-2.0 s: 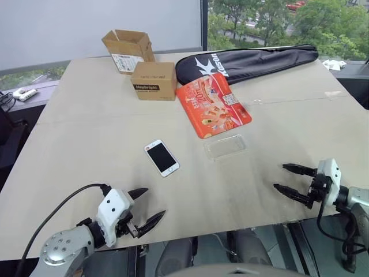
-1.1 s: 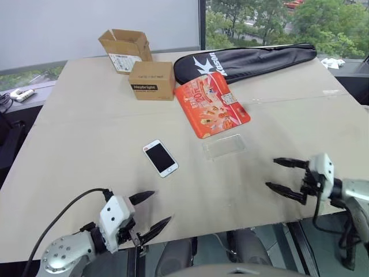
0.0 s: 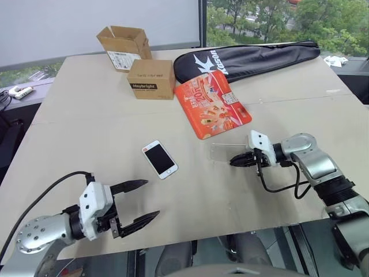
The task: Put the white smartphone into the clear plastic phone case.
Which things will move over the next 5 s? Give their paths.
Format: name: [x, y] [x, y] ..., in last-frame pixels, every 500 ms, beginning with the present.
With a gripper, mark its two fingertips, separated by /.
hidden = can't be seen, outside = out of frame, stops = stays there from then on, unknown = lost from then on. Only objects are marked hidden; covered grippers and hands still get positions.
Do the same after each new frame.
white smartphone: [161, 159] [161, 159] [161, 159] [161, 159] [161, 159] [161, 159] [159, 156] [159, 149] [183, 122] [189, 91] [202, 81]
clear plastic phone case: [231, 152] [244, 175] [243, 174] [243, 174] [243, 174] [243, 174] [241, 173] [240, 173] [247, 176] stops
left gripper: [148, 181]/[160, 211] [149, 180]/[159, 210] [145, 181]/[156, 210] [142, 160]/[158, 181] [152, 168]/[176, 167] [153, 165]/[179, 160] [150, 161]/[174, 158] [149, 156]/[172, 153] [177, 127]/[192, 126] [191, 90]/[195, 89] [201, 74]/[206, 74]
right gripper: [230, 161]/[229, 164] [243, 185]/[243, 188] [236, 162]/[238, 187] [220, 149]/[213, 178] [234, 148]/[228, 175] [236, 147]/[229, 175] [239, 147]/[232, 175] [240, 144]/[232, 171] [232, 136]/[220, 157] [220, 125]/[202, 140] [220, 102]/[201, 115]

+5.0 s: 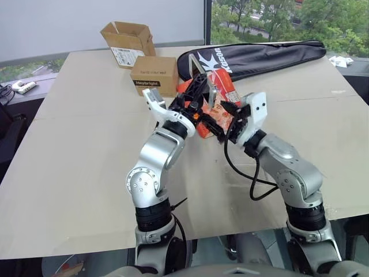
white smartphone: [202, 81] [202, 91] [204, 92] [236, 135] [250, 182] [255, 171] [260, 168] [262, 169] [258, 169] stops
clear plastic phone case: [247, 176] [247, 176] [247, 176] [242, 174] [242, 174] [244, 170] stops
left gripper: [201, 74]/[206, 74] [204, 88]/[208, 88] [201, 86]/[208, 85] [182, 117]/[198, 132] [195, 160]/[193, 193] [206, 161]/[201, 192] [212, 157]/[209, 188] [220, 161]/[220, 175] [239, 160]/[239, 164] [244, 168]/[242, 170] [243, 170]/[242, 173]
right gripper: [220, 102]/[201, 115] [206, 94]/[202, 99] [205, 93]/[201, 97] [246, 132]/[245, 135] [259, 173]/[259, 177] [262, 163]/[263, 166] [267, 160]/[268, 164] [268, 161]/[270, 165] [265, 162]/[266, 165] [262, 161]/[264, 165] [260, 164]/[264, 167]

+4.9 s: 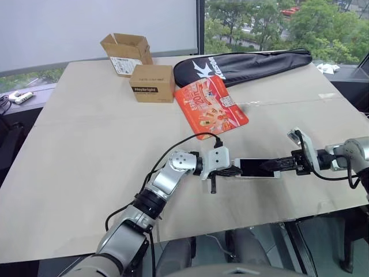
white smartphone: [257, 168] [259, 165] [261, 164] [263, 166] [263, 167] [262, 167] [265, 169] [266, 174] [271, 173] stops
clear plastic phone case: [243, 168] [246, 168] [246, 168] [249, 170] [249, 170] [249, 170] [249, 170] [249, 170] [252, 171] stops
right gripper: [259, 166]/[262, 168] [265, 160]/[269, 163] [283, 135]/[284, 137] [256, 148]/[257, 150] [248, 164]/[248, 167] [244, 162]/[244, 164] [257, 152]/[257, 155] [246, 155]/[247, 157] [268, 166]/[269, 184] [284, 165]/[281, 190] [286, 164]/[283, 189]

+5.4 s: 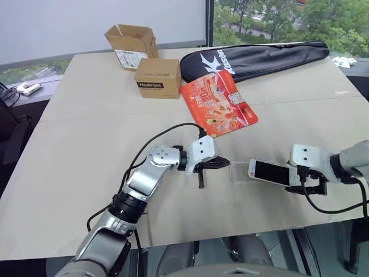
left gripper: [231, 162]/[230, 164] [238, 157]/[238, 159] [244, 158]/[243, 160] [249, 161]/[248, 163] [253, 164]/[253, 166] [253, 166]/[253, 168] [254, 167]/[253, 170] [254, 168]/[253, 171] [254, 169]/[253, 171] [245, 168]/[245, 171] [235, 167]/[234, 169]
right gripper: [288, 163]/[285, 189] [284, 159]/[289, 187] [282, 158]/[288, 186] [279, 156]/[285, 183] [276, 154]/[283, 181] [276, 154]/[283, 181] [280, 156]/[284, 184] [269, 160]/[271, 176] [258, 164]/[258, 167] [273, 167]/[273, 169] [290, 165]/[290, 168]

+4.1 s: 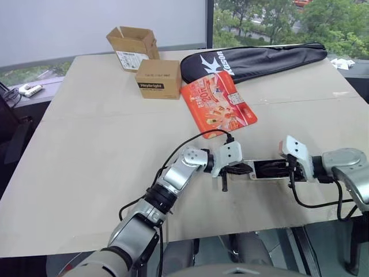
white smartphone: [272, 169] [271, 169] [271, 168] [269, 168] [262, 169] [254, 169] [254, 169] [253, 170] [252, 170] [250, 173] [251, 173]
left gripper: [254, 169]/[253, 171] [243, 168]/[243, 170] [232, 167]/[232, 169] [228, 170]/[228, 172] [230, 169]/[229, 172] [232, 169]/[231, 171] [236, 169]/[236, 172] [242, 170]/[242, 172] [245, 171]/[244, 173] [244, 173]/[243, 176] [241, 166]/[241, 169]
right gripper: [259, 168]/[259, 171] [276, 166]/[276, 169] [293, 165]/[293, 167] [299, 165]/[300, 167] [288, 167]/[289, 169] [277, 168]/[277, 171] [274, 167]/[274, 170] [270, 165]/[270, 168] [266, 166]/[266, 169] [263, 169]/[263, 172] [262, 173]/[262, 176]

